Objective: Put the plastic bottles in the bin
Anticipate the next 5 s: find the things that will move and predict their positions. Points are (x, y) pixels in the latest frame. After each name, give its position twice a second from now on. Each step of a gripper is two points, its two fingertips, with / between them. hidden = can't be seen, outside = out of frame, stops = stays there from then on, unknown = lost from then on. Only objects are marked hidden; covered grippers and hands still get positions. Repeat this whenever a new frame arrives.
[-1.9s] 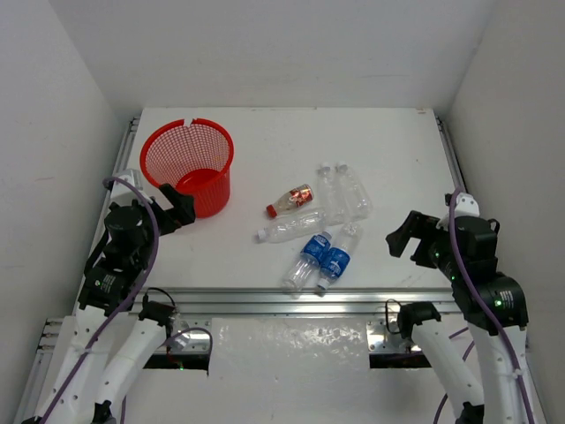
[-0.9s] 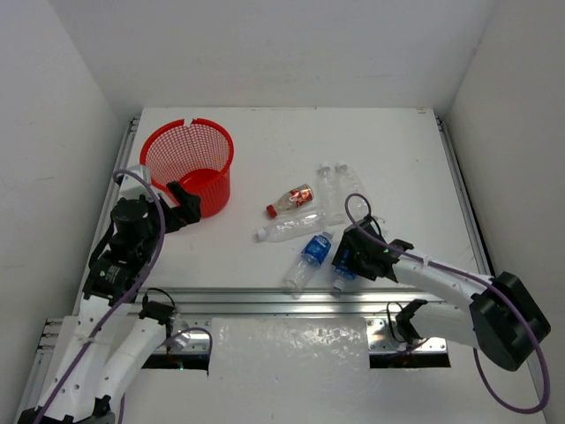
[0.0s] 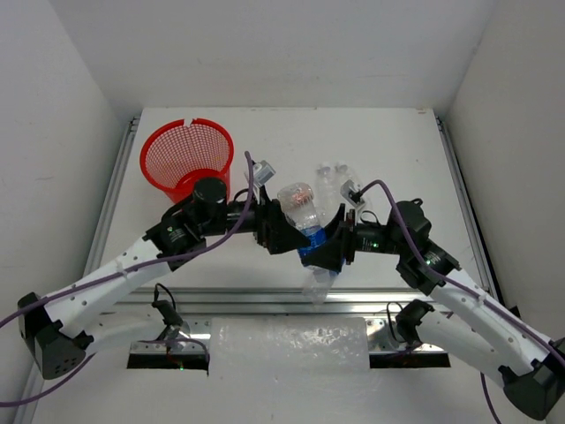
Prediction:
blue-label bottle: (305, 223) (299, 202) (170, 144) (198, 171) stops
blue-label bottle: (323, 270) (318, 268) (321, 271) (319, 270) (326, 276) (314, 256) (302, 241) (219, 176) (180, 163) (188, 180) (188, 180)
robot's left gripper: (298, 226)/(310, 241) (302, 197)/(310, 201) (150, 138)/(163, 128) (145, 156)/(175, 136) (223, 202)/(251, 200) (291, 237)/(306, 247) (306, 239)/(312, 245) (177, 125)/(190, 117) (150, 145)/(181, 128) (132, 166)/(166, 147) (156, 191)/(188, 179)
robot's right gripper: (303, 258)/(305, 245) (304, 256)/(311, 234) (332, 244)/(360, 244) (311, 275)/(342, 278) (315, 279)/(333, 280) (308, 271)/(319, 259) (294, 273)/(309, 253) (337, 248)/(369, 245) (342, 247)/(375, 247) (324, 208)/(355, 209) (351, 193)/(376, 193)

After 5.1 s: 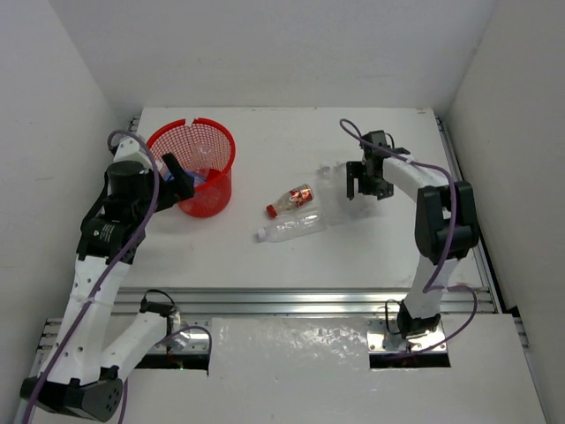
clear bottle: (356, 192) (370, 182) (309, 173) (296, 185) (191, 142) (200, 153) (207, 162) (200, 163) (200, 163) (200, 163) hidden
clear bottle: (331, 194) (331, 194) (331, 194) (331, 194) (331, 194) (331, 194) (331, 194) (339, 192) (331, 191) (297, 194) (272, 174)
robot's left gripper: (159, 191)/(191, 179) (216, 192)/(244, 190) (288, 180)/(303, 192) (299, 174)/(306, 179) (171, 117)/(185, 110) (177, 132)/(204, 120) (160, 137)/(193, 121) (158, 184)/(191, 173) (227, 171)/(250, 174) (285, 177)/(299, 191) (267, 152)/(279, 153)
robot's right gripper: (352, 197)/(376, 197) (368, 199)/(379, 200) (313, 206)/(320, 199) (301, 229)/(314, 208) (331, 226)/(359, 216) (326, 234)/(353, 225) (333, 207)/(361, 205) (328, 204)/(352, 200) (340, 191)/(351, 189) (300, 223)/(302, 212) (298, 222)/(316, 203)

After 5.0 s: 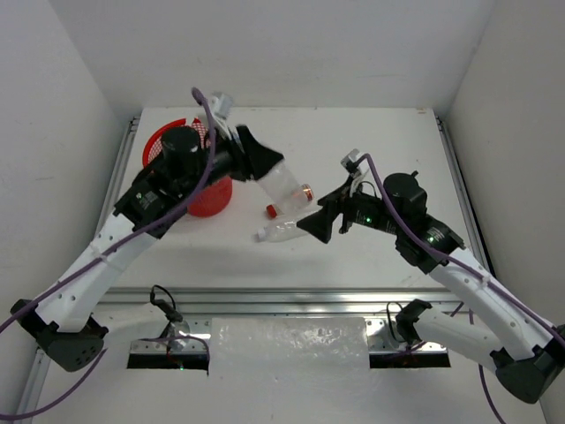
clear bottle: (274, 175) (181, 142) (173, 152) (191, 161) stops
clear bottle: (292, 227) (292, 227) (292, 227) (292, 227) (292, 227) (295, 237) (301, 244) (292, 245) (283, 237) (188, 142) (189, 161)
robot's left gripper: (267, 152)/(278, 153) (155, 119)/(169, 111) (141, 120)/(167, 106) (136, 132)/(169, 113) (137, 187)/(170, 170) (152, 196)/(184, 182) (235, 201)/(261, 203) (285, 220)/(296, 234) (286, 210)/(294, 214) (162, 113)/(178, 104) (168, 133)/(183, 126)
robot's right gripper: (299, 222)/(316, 203) (325, 227)/(354, 218) (321, 231)/(349, 222) (305, 219)/(334, 217) (293, 215)/(319, 230) (291, 225)/(309, 240) (294, 242)/(312, 243) (282, 261)/(287, 239) (283, 252)/(296, 221) (335, 221)/(367, 212) (333, 225)/(365, 216)

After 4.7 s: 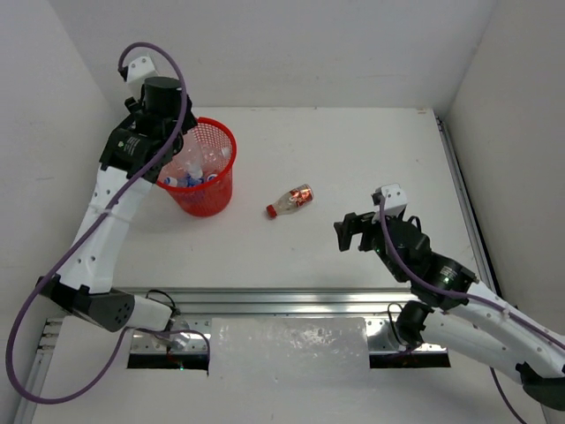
blue-label bottle: (200, 172) (201, 178) (203, 184) (203, 184) (203, 184) (203, 184) (203, 184) (203, 184) hidden hidden hidden
blue-label bottle: (194, 183) (194, 189) (195, 194) (195, 194) (195, 194) (195, 194) (195, 194) (195, 194) hidden hidden hidden
clear bottle: (200, 163) (203, 170) (207, 174) stops
clear bottle: (187, 153) (190, 167) (192, 176) stops
small red-capped bottle: (291, 201) (291, 201) (291, 201) (291, 201) (289, 199) (289, 197) (290, 195) (292, 196) (295, 198) (297, 201) (277, 219)
robot's left gripper: (164, 121)/(179, 113) (176, 153)/(191, 147) (179, 162)/(203, 150) (166, 162)/(198, 146) (134, 182)/(168, 165) (165, 195)/(198, 185) (164, 193)/(198, 185) (166, 197)/(200, 190) (169, 197)/(203, 191) (226, 200)/(248, 203) (260, 208)/(280, 212)
robot's right gripper: (336, 223)/(368, 214) (331, 227)/(363, 217) (318, 232)/(348, 222) (294, 200)/(324, 206) (284, 200)/(309, 213) (278, 191)/(301, 207) (282, 188)/(304, 205) (274, 175)/(291, 197) (294, 197)/(298, 202) (290, 210)/(299, 208) (272, 236)/(278, 226)

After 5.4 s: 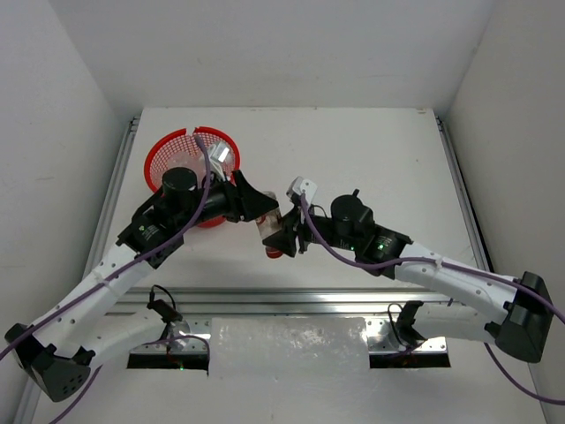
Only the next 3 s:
small red-capped bottle: (269, 223) (249, 180) (184, 116) (182, 144) (180, 157) (175, 159) (175, 159)
robot's left gripper: (267, 203)/(277, 204) (243, 169)/(257, 166) (158, 94)/(175, 83) (167, 121)/(185, 117) (162, 135)/(194, 131) (138, 160)/(174, 145) (138, 208)/(172, 194)
robot's right gripper: (264, 239)/(270, 228) (264, 234)/(283, 208) (300, 234)/(326, 213) (303, 245)/(328, 224) (304, 245)/(329, 224) (326, 221)/(359, 209) (377, 222)/(415, 212)

